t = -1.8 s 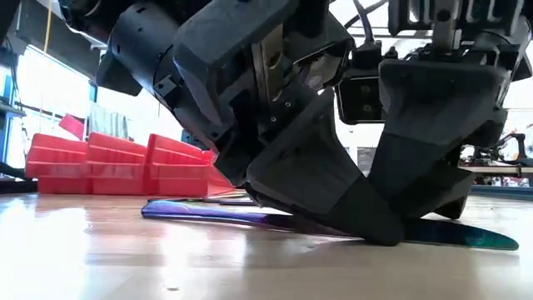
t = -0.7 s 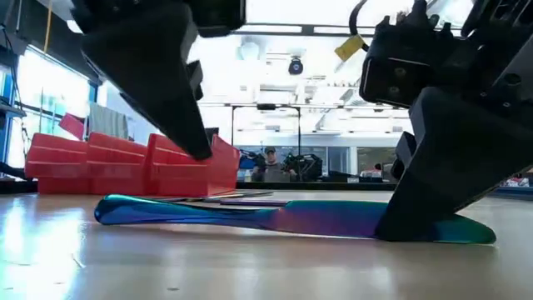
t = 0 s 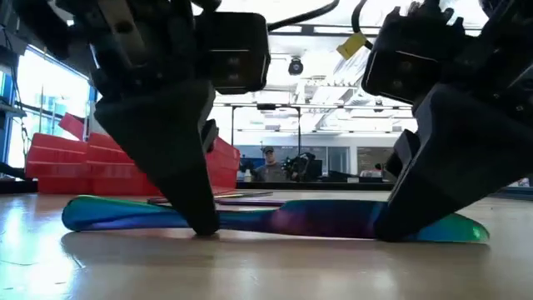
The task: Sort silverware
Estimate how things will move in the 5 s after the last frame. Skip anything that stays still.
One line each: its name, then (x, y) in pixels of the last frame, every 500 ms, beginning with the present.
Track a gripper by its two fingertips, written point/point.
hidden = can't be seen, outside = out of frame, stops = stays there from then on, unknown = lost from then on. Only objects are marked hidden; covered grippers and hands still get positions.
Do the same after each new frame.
iridescent butter knife: (277, 219) (230, 132) (202, 80) hidden hidden hidden hidden hidden hidden hidden hidden
dark metal knife: (208, 198) (208, 198) (208, 198) (208, 198) (208, 198) (208, 198) (208, 198) (208, 198) (205, 198) (201, 198) (197, 197)
left gripper: (206, 233)/(213, 227) (199, 140)/(206, 136) (197, 89)/(204, 86) (203, 102)/(210, 98) (210, 114)/(216, 111) (225, 116)/(231, 111) (274, 164)/(279, 159) (285, 201)/(290, 197) (293, 206)/(298, 203) (302, 205)/(307, 202) (311, 204)/(316, 201)
right gripper: (384, 239)/(387, 226) (363, 150)/(370, 149) (350, 103)/(360, 109) (351, 120)/(359, 125) (352, 138)/(358, 142) (370, 183)/(376, 187) (373, 152)/(377, 157) (381, 171)/(388, 188) (372, 187)/(380, 200) (357, 196)/(366, 201) (342, 206)/(352, 203)

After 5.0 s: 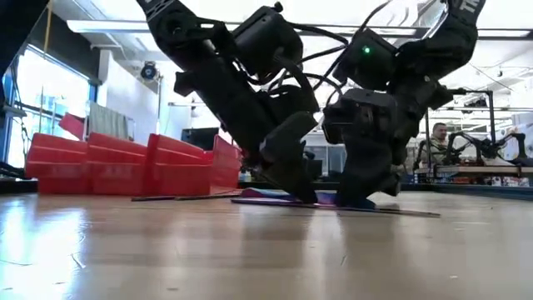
iridescent butter knife: (306, 198) (299, 198) (292, 198) (287, 197) (293, 167) (264, 98) (227, 92) (202, 137) hidden hidden hidden
left gripper: (311, 204)/(316, 201) (287, 203)/(292, 200) (264, 202)/(268, 199) (250, 201)/(255, 198) (267, 172)/(273, 170) (250, 105)/(255, 102) (220, 101)/(226, 98) (203, 148)/(209, 146) (197, 160)/(207, 158) (200, 160)/(209, 155) (236, 108)/(243, 100)
right gripper: (342, 206)/(352, 203) (340, 205)/(349, 202) (338, 205)/(345, 201) (342, 203)/(348, 199) (367, 163)/(374, 163) (383, 111)/(394, 119) (381, 103)/(395, 113) (376, 118)/(391, 127) (377, 121)/(391, 129) (378, 124)/(391, 131) (377, 127)/(385, 138)

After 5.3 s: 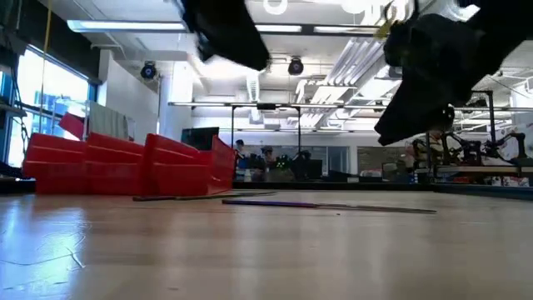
left gripper: (260, 71)/(267, 63) (329, 162)/(335, 157) (351, 204)/(357, 200) (349, 210)/(355, 207) (343, 209)/(348, 206) (351, 209)/(356, 206) (358, 209)/(364, 206) (359, 209)/(365, 206) (362, 210)/(368, 207) (364, 209)/(369, 206) (321, 190)/(325, 180)
right gripper: (376, 128)/(381, 143) (409, 168)/(415, 173) (415, 183)/(420, 203) (403, 185)/(410, 208) (387, 184)/(397, 206) (374, 186)/(385, 207) (362, 187)/(375, 208) (362, 187)/(375, 208) (363, 189)/(377, 204) (371, 205)/(381, 203) (371, 208)/(379, 203)

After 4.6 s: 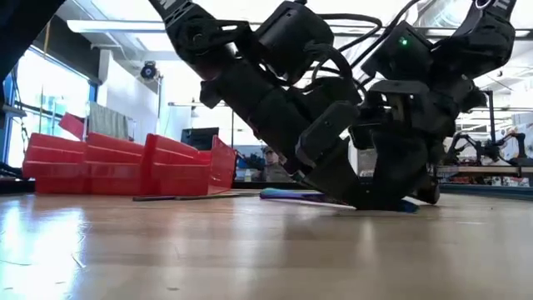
iridescent butter knife: (338, 201) (331, 199) (326, 199) (322, 198) (270, 111) (202, 103) (195, 144) hidden hidden hidden hidden
left gripper: (365, 209)/(370, 206) (311, 186)/(314, 174) (280, 200)/(285, 194) (274, 206)/(279, 201) (242, 119)/(247, 115) (194, 109)/(200, 106) (192, 156)/(198, 152) (192, 168)/(202, 167) (227, 107)/(236, 104) (249, 162)/(255, 158) (263, 179)/(268, 175)
right gripper: (373, 208)/(381, 203) (371, 208)/(379, 203) (368, 208)/(375, 203) (380, 202)/(388, 199) (376, 117)/(385, 130) (376, 103)/(388, 115) (365, 118)/(377, 130) stops

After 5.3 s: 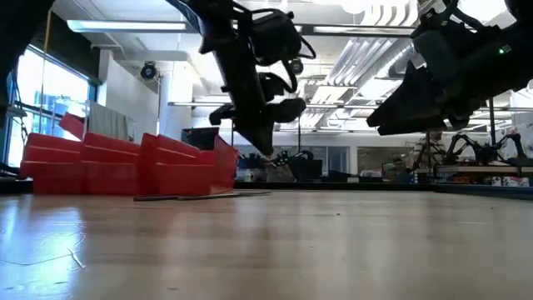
left gripper: (266, 156)/(272, 152) (260, 174)/(266, 169) (269, 167)/(274, 162) (275, 174)/(280, 169) (270, 194)/(274, 189) (269, 191)/(273, 186) (252, 180)/(258, 172) (278, 165)/(284, 160) (261, 197)/(265, 192) (249, 184)/(257, 178) (248, 195)/(252, 191)
right gripper: (367, 122)/(379, 133) (367, 123)/(379, 133) (366, 126)/(378, 135) (365, 128)/(377, 137) (365, 128)/(378, 137) (366, 130)/(378, 139) (366, 131)/(378, 139) stops

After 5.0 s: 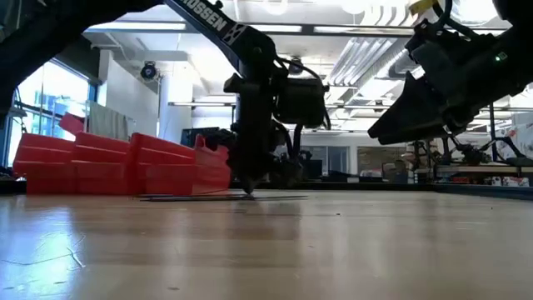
dark metal knife: (198, 197) (198, 197) (198, 197) (204, 197) (199, 199) (164, 202) (137, 204) (137, 204) (137, 204) (137, 204) (163, 204)
dark metal knife: (228, 198) (228, 198) (228, 198) (231, 199) (222, 202) (191, 205) (166, 208) (166, 208) (163, 208) (164, 208) (190, 208)
left gripper: (248, 195)/(252, 191) (260, 178)/(265, 173) (255, 175)/(261, 170) (239, 193)/(244, 187) (230, 193)/(235, 188) (203, 175)/(209, 170) (178, 163)/(187, 159) (161, 187)/(171, 182) (149, 211)/(159, 206) (166, 215)/(175, 209) (200, 214)/(209, 209)
right gripper: (369, 133)/(380, 142) (369, 133)/(380, 142) (369, 134)/(380, 142) (369, 134)/(380, 142) (364, 132)/(374, 144) (353, 128)/(361, 148) (331, 127)/(339, 159) (279, 155)/(295, 196) (271, 183)/(289, 210) (256, 179)/(275, 209) (247, 177)/(268, 208)

